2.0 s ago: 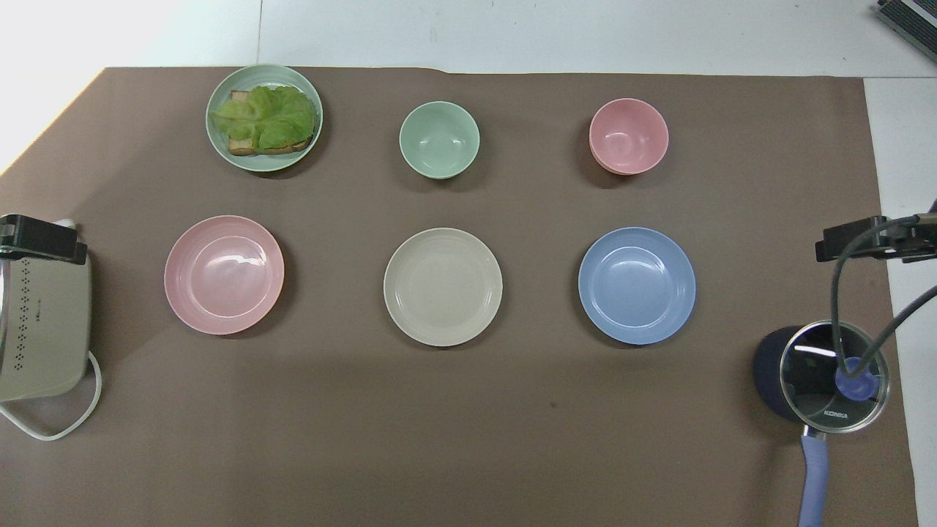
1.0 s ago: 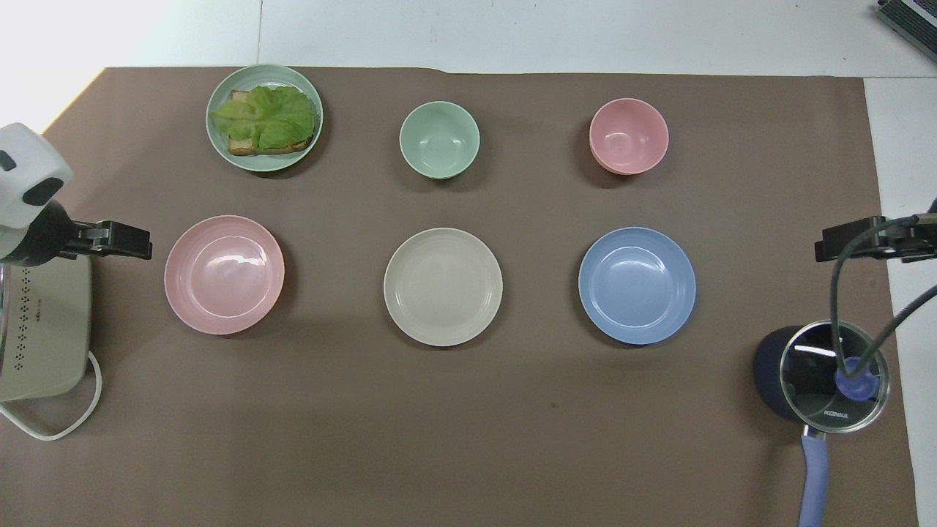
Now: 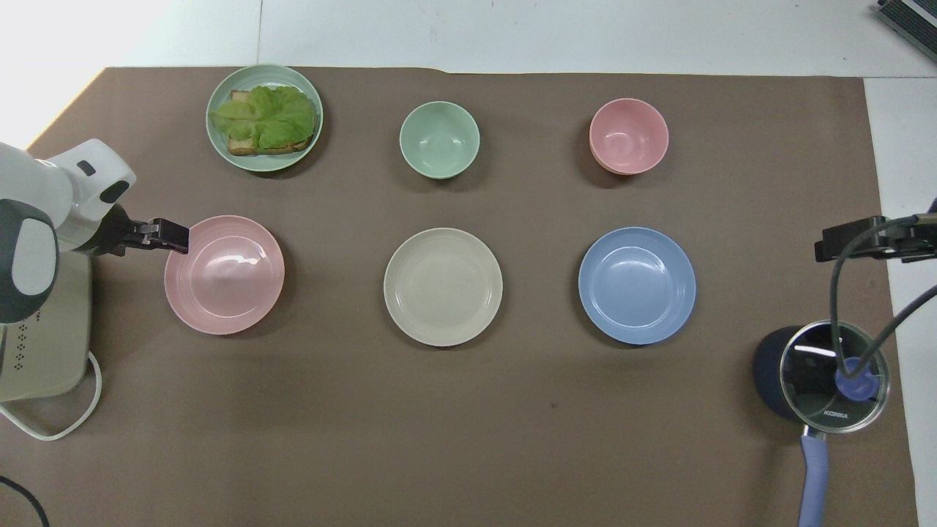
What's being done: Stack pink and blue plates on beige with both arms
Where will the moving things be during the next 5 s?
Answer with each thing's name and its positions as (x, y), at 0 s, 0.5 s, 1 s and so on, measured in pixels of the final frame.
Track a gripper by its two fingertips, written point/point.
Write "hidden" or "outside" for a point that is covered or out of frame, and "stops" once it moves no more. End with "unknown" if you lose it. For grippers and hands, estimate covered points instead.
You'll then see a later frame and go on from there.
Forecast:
pink plate: (224, 274) (224, 274) (228, 282) (257, 290) (351, 270) (434, 273) (442, 284) stops
robot's left gripper: (193, 275)/(141, 280) (192, 292)/(149, 297) (173, 296)/(170, 296) (174, 299)/(172, 299) (298, 288)/(296, 289) (388, 293)/(386, 294) (397, 286)/(373, 298) (344, 243)/(292, 264) (212, 212)/(145, 218) (148, 204)/(73, 207) (143, 204)/(68, 208)
robot's right gripper: (903, 252)/(822, 251) (904, 252)/(823, 251) (904, 252)/(823, 251) (904, 252)/(823, 251) (904, 252)/(823, 251) (903, 252)/(822, 251) (884, 232)/(807, 232) (800, 227)/(736, 227) (731, 247)/(678, 248) (705, 269)/(667, 271) (708, 273)/(683, 275)

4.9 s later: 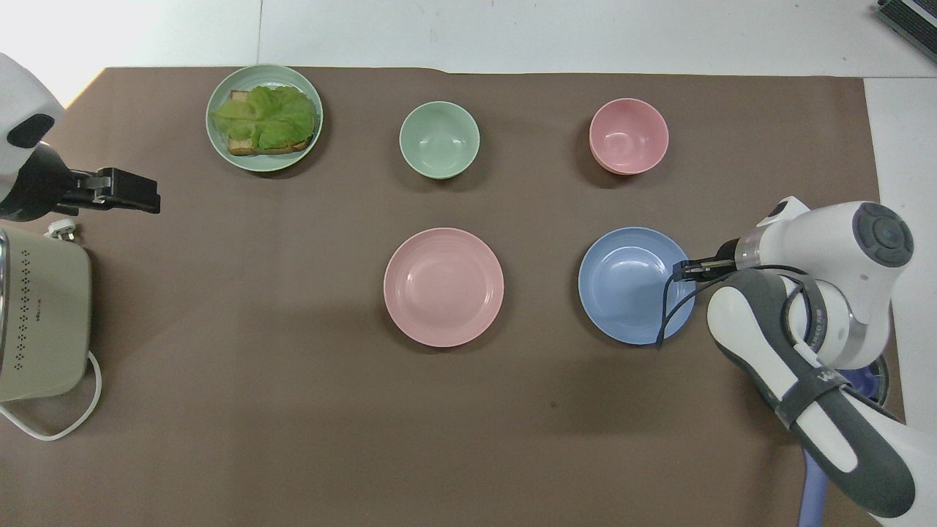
blue plate: (637, 285) (637, 285) (630, 269) (586, 252) (494, 259) (460, 275) (451, 279) (445, 284) stops
robot's right gripper: (707, 273)/(681, 275) (694, 276)/(685, 276) (690, 267)/(688, 268) (651, 243)/(648, 243) (558, 256)/(556, 256) (521, 271)/(518, 271) (511, 275)/(508, 275) (524, 267)/(493, 267) (596, 221)/(544, 215) (704, 202)/(646, 191) (784, 217)/(719, 204)

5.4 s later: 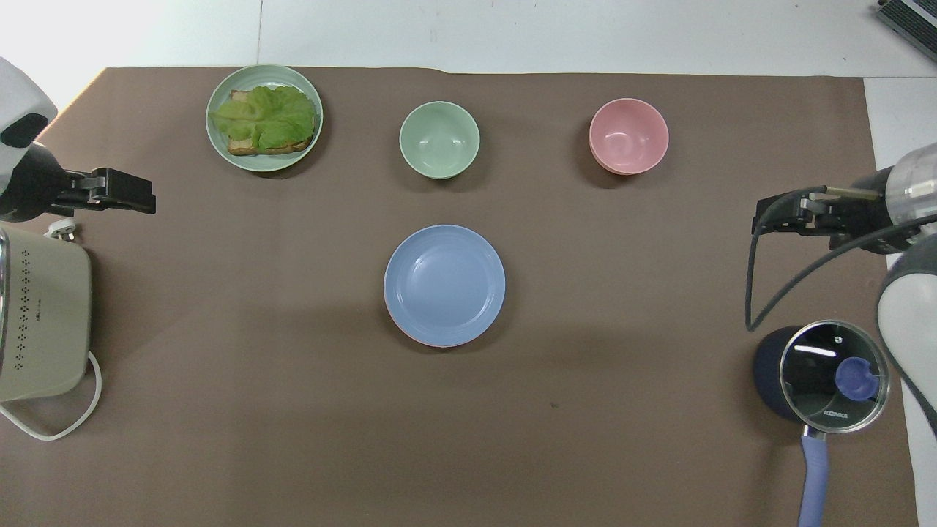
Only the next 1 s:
robot's right gripper: (832, 240)/(759, 226) (859, 258)/(782, 246) (859, 258)/(781, 247)

